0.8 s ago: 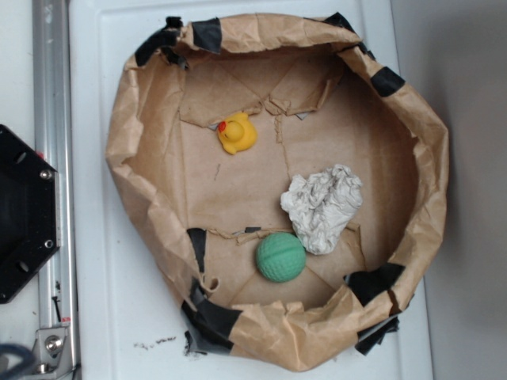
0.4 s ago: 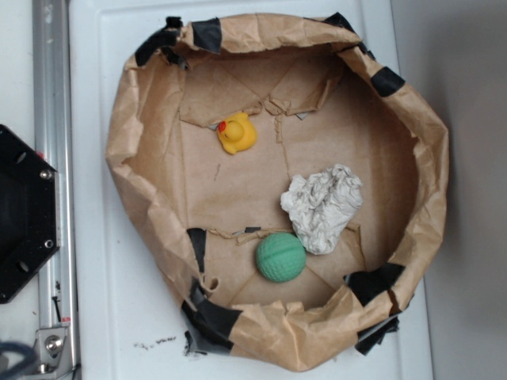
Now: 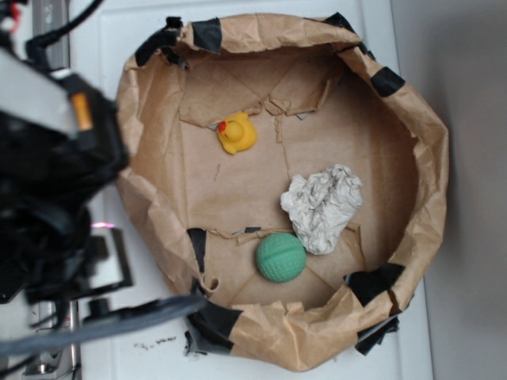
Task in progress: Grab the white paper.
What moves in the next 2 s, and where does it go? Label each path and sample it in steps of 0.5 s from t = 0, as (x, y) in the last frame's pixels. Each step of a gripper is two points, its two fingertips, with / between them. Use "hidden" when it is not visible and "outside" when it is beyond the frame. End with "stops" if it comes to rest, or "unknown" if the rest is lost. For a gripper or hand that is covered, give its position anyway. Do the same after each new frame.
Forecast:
robot's right gripper: (86, 148)/(99, 261) (229, 153)/(272, 233) (302, 186)/(344, 249) (334, 220)/(361, 271) (330, 215)/(346, 257)

